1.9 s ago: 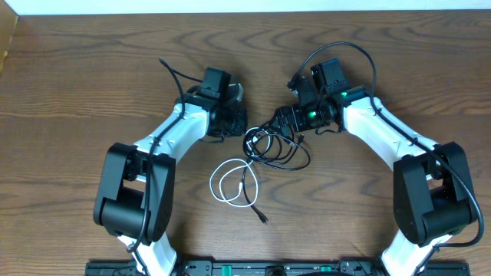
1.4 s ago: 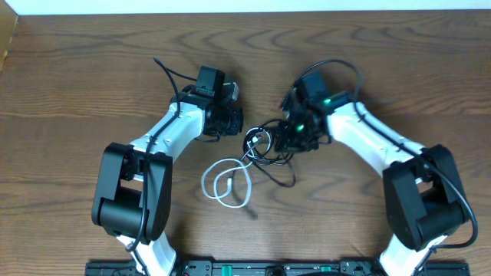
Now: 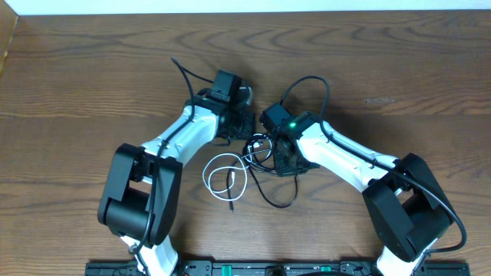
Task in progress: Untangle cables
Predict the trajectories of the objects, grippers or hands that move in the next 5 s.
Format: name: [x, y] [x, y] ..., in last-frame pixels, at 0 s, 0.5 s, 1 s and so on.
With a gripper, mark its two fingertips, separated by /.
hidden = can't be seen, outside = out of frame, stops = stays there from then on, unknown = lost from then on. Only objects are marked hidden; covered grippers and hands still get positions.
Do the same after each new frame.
black cable: [262, 165] [257, 162] [251, 157] [257, 146] [260, 144] [257, 148] [254, 151] [254, 154] [258, 154] [259, 152] [259, 150]
white cable: [234, 169] [230, 166] [223, 163] [226, 149] [230, 149] [232, 154] [234, 159] [243, 166] [258, 174] stops
robot's left gripper: [247, 131]/[255, 131] [248, 137]/[256, 138] [231, 132]/[233, 132] [205, 130]/[206, 130] [212, 130]/[215, 129] [214, 129]/[216, 128] stops
robot's right gripper: [293, 170]/[293, 170] [290, 178]/[290, 178] [281, 168]/[281, 168] [296, 139]/[296, 139] [300, 139]/[300, 139] [256, 140]/[256, 140] [251, 188]/[251, 188] [276, 219]/[276, 219] [293, 186]/[307, 170] [276, 148]/[293, 135] [272, 142]/[275, 139]

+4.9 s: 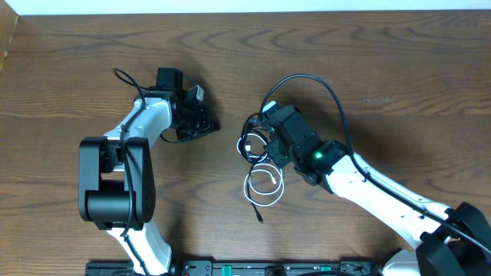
black cable: [259, 150] [259, 154] [264, 159] [265, 159] [265, 159] [265, 160] [264, 162] [261, 164] [259, 165] [258, 165] [255, 163]
white cable: [260, 171] [261, 172] [262, 173] [262, 173] [262, 173] [262, 175] [261, 175] [255, 174] [253, 175] [252, 175] [250, 173]
robot's right gripper: [274, 136]/[275, 136] [273, 161]/[279, 157] [274, 180]/[288, 171] [245, 143]/[259, 131] [243, 155]/[249, 150] [244, 159]/[250, 155] [246, 160]/[248, 159] [235, 162]/[235, 162] [231, 149]/[239, 141] [228, 139]/[242, 134] [230, 136]/[237, 134]

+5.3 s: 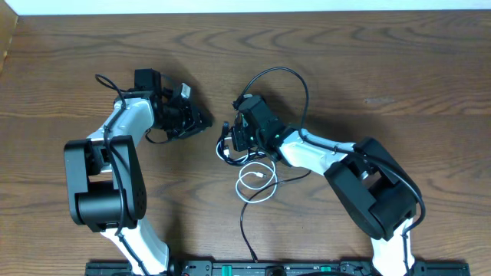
black cable: [252, 160] [255, 160] [258, 159] [259, 159] [258, 159] [258, 159] [259, 159] [258, 158] [253, 156] [249, 154] [245, 152]
white cable: [249, 170] [251, 170] [254, 169] [255, 169] [255, 169] [255, 169] [256, 168] [255, 167] [250, 165] [246, 162] [243, 160]
robot's left gripper: [205, 126]/[211, 123] [205, 126]/[211, 123] [205, 126]/[211, 123] [205, 126]/[211, 123] [204, 127]/[212, 122] [204, 128]/[212, 123] [222, 140]/[230, 137] [229, 146]/[232, 145] [224, 138]/[225, 137] [211, 134]/[212, 134] [212, 134]/[213, 134]
robot's right gripper: [235, 132]/[235, 132] [237, 137]/[237, 137] [246, 146]/[250, 143] [235, 144]/[245, 133] [233, 166]/[238, 160] [218, 149]/[225, 142] [233, 144]/[242, 138] [251, 142]/[260, 137] [249, 143]/[258, 139] [253, 142]/[262, 137] [255, 133]/[266, 128]

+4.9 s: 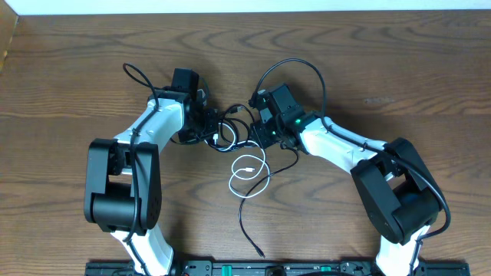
black cable: [245, 152] [245, 152] [246, 152] [249, 152] [249, 152] [252, 153] [253, 149] [251, 143] [271, 129] [289, 119] [255, 136]
white cable: [242, 160] [243, 161] [245, 161] [248, 162] [248, 162] [251, 161] [251, 157] [248, 150] [263, 137] [278, 127] [248, 144]
robot's left gripper: [212, 134]/[213, 134] [212, 134]/[213, 134] [216, 134]/[218, 134] [211, 134]/[213, 134] [211, 138]/[216, 136] [219, 139]/[220, 139] [218, 134]/[220, 133] [209, 119]/[212, 119] [207, 119]/[210, 119] [215, 118]/[223, 116] [214, 117]/[225, 114]
robot's right gripper: [251, 133]/[262, 128] [258, 130]/[271, 124] [253, 138]/[267, 131] [252, 137]/[272, 127] [242, 131]/[258, 123] [252, 118]/[270, 110] [262, 112]/[280, 105] [274, 100]/[294, 93] [324, 93]/[347, 93] [310, 91]/[327, 91] [261, 111]/[274, 102]

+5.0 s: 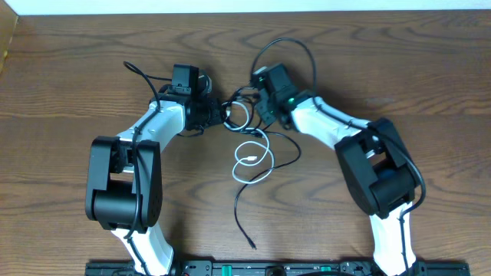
black cable: [255, 136] [251, 137] [246, 137] [242, 135] [246, 129] [251, 124] [254, 125] [259, 128] [260, 131] stops
white cable: [248, 144] [245, 147] [240, 147] [237, 145] [239, 136] [242, 130] [245, 131] [250, 135] [253, 140] [255, 146] [255, 147]
robot's left gripper: [214, 117]/[225, 114] [209, 118]/[215, 117] [204, 118]/[210, 117] [199, 114]/[205, 113] [199, 114]/[205, 113] [199, 114]/[204, 113] [201, 115]/[206, 114] [216, 117]/[221, 116] [220, 117]/[221, 117] [229, 117]/[230, 117] [232, 117]/[233, 117]
robot's right gripper: [261, 111]/[274, 102] [255, 114]/[270, 102] [256, 112]/[274, 101] [265, 107]/[286, 98] [305, 98]/[329, 98] [312, 96]/[339, 100] [324, 97]/[328, 98] [320, 101]/[327, 101] [272, 127]/[289, 121] [252, 136]/[263, 130] [245, 136]/[256, 128]

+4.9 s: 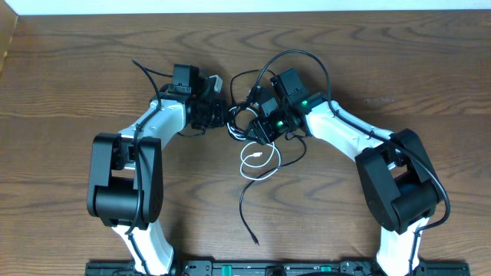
black cable: [259, 133] [262, 135] [265, 136] [266, 137] [265, 142] [267, 143] [269, 143] [269, 143] [269, 143] [267, 142] [263, 140]
robot's left gripper: [230, 117]/[231, 117] [238, 117]/[239, 117] [239, 117]/[240, 117] [242, 116]/[243, 116] [238, 117]/[245, 116] [229, 118]/[240, 118] [229, 119]/[239, 118] [233, 120]/[245, 119] [235, 123]/[247, 120] [235, 123]/[243, 121] [233, 124]/[234, 124]
robot's right gripper: [246, 136]/[256, 129] [247, 136]/[254, 129] [248, 137]/[254, 132] [248, 139]/[252, 135] [249, 135]/[249, 135] [248, 130]/[248, 130] [252, 125]/[252, 125] [250, 128]/[250, 128] [248, 127]/[248, 127] [245, 121]/[245, 121] [250, 115]/[250, 115]

